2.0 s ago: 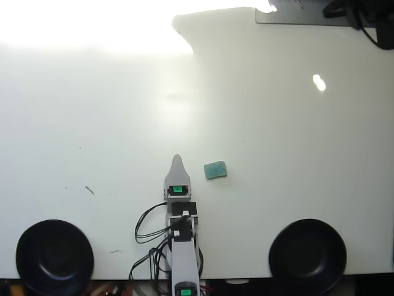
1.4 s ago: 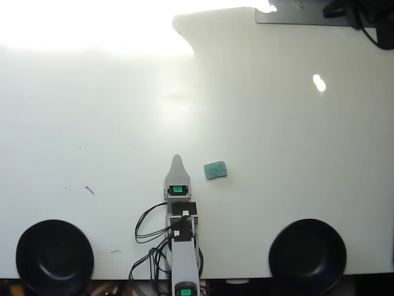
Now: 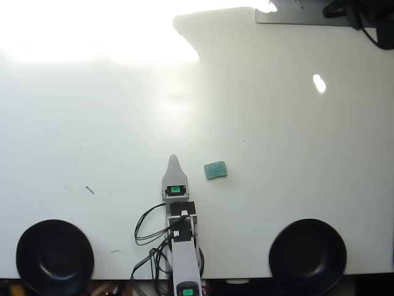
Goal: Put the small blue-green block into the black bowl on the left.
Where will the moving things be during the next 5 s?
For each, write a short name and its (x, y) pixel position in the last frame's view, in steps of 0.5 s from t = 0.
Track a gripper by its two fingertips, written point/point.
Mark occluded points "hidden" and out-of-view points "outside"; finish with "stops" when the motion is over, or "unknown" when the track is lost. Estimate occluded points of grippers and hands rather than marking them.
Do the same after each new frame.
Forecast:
small blue-green block: (215, 170) (215, 170) (215, 170) (215, 170) hidden (219, 176) (208, 169) (166, 160) (114, 175) (72, 226) (49, 256)
gripper: (173, 150)/(172, 169) (161, 140)/(165, 159) (183, 132)/(187, 156) (214, 145)/(213, 173) (231, 143)/(228, 170) (223, 155)/(221, 175) (215, 156)/(215, 166) (155, 142)/(160, 150) (92, 167)/(101, 171) (51, 237)/(61, 233) (31, 273)/(38, 263)

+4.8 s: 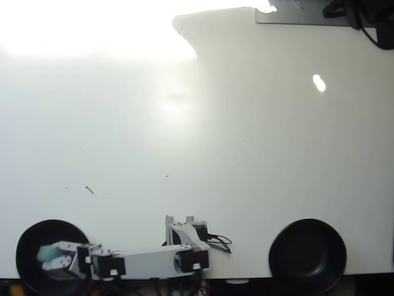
gripper: (34, 266)/(42, 258) (34, 273)/(41, 262) (34, 276)/(41, 261) (27, 280)/(42, 255) (28, 230)/(51, 215) (75, 155)/(96, 162) (148, 141)/(155, 159) (170, 147)/(172, 165) (180, 151)/(177, 170) (182, 151)/(178, 171) (184, 151)/(180, 171)

